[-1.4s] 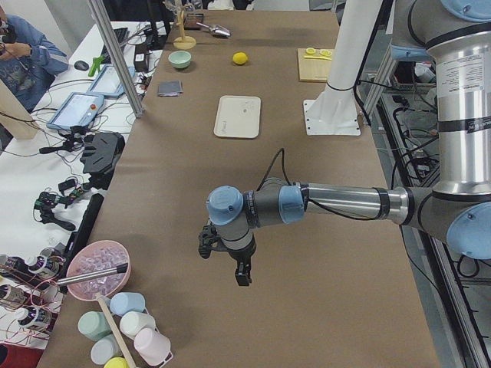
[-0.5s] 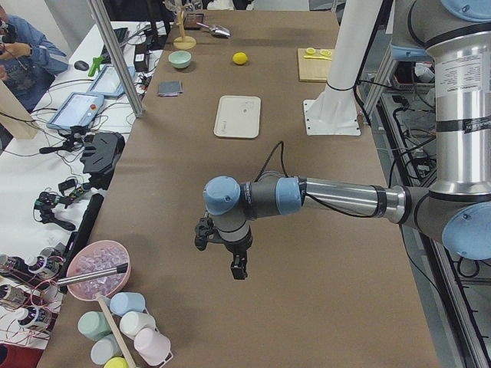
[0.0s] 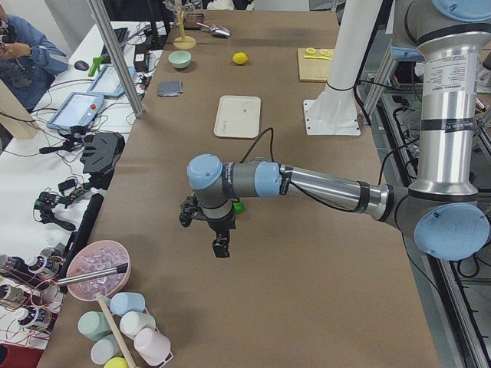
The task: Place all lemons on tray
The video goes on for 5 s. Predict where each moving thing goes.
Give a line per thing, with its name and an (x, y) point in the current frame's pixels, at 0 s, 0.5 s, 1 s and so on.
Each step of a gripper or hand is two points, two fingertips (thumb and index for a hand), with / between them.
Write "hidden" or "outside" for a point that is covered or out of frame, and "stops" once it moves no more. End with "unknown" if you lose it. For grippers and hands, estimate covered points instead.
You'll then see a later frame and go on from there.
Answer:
green lemon: (236, 206) (236, 206) (236, 206) (236, 206) (236, 206) (236, 206) (236, 204) (237, 202) (237, 197) (230, 167) (223, 137)
person's hand: (6, 45)/(2, 49) (6, 37)/(3, 37) (6, 29)/(3, 25) (9, 32)/(6, 27) (17, 63)/(16, 64) (25, 91)/(25, 98) stops
robot's left gripper: (227, 256)/(233, 231) (226, 224)/(231, 203) (227, 205)/(231, 185) (227, 202)/(230, 184) (228, 206)/(230, 188) (232, 215)/(233, 196) (233, 217)/(234, 200) (234, 212)/(234, 202) (237, 204)/(237, 194) (233, 183)/(234, 175) (221, 143)/(222, 135)
robot's right gripper: (250, 3)/outside (250, 3)/outside (246, 5)/outside (235, 15)/(239, 9) (232, 34)/(235, 28) (236, 50)/(238, 44) (239, 56)/(240, 49) (241, 59)/(242, 52) (242, 62)/(243, 54) (241, 61)/(241, 55) (233, 61)/(234, 57)

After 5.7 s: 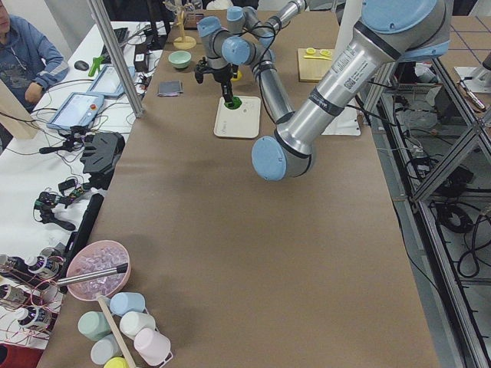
yellow lemon: (234, 74) (235, 87) (236, 100) (236, 106) (236, 106) (236, 106) (236, 106) (236, 106) (236, 106) hidden hidden
green lemon: (232, 103) (237, 101) (242, 100) (240, 104) (237, 115) (234, 125) stops
person's hand: (26, 92)/(27, 100) (26, 92)/(27, 100) (26, 92)/(27, 100) (26, 92)/(27, 100) (23, 92)/(23, 100) (19, 92)/(19, 100) (13, 70)/(10, 75) (7, 48)/(2, 52) stops
robot's left gripper: (232, 107)/(231, 100) (244, 99)/(243, 93) (247, 101)/(246, 94) (240, 109)/(239, 102) (233, 122)/(233, 116) (233, 129)/(233, 123) (228, 128)/(228, 116) (220, 126)/(221, 112) (217, 155)/(222, 139) (218, 190)/(224, 171) (226, 235)/(234, 212)
robot's right gripper: (236, 79)/(237, 74) (238, 94)/(239, 90) (239, 106)/(240, 102) (237, 95)/(240, 90) (235, 71)/(238, 66) (233, 51)/(236, 46) (240, 29)/(241, 23) (244, 7)/outside (248, 6)/outside stops

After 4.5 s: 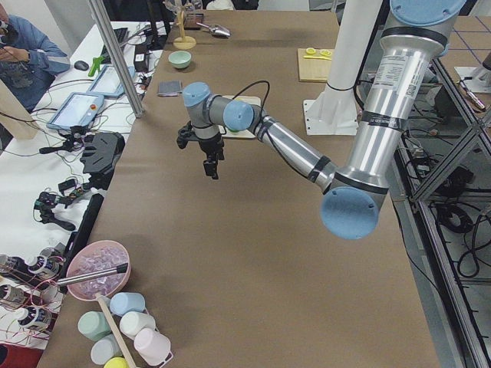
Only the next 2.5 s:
robot's left gripper: (217, 188)/(224, 170) (225, 234)/(233, 211) (232, 272)/(241, 246) (236, 287)/(244, 258) (235, 283)/(241, 256) (230, 280)/(236, 251)

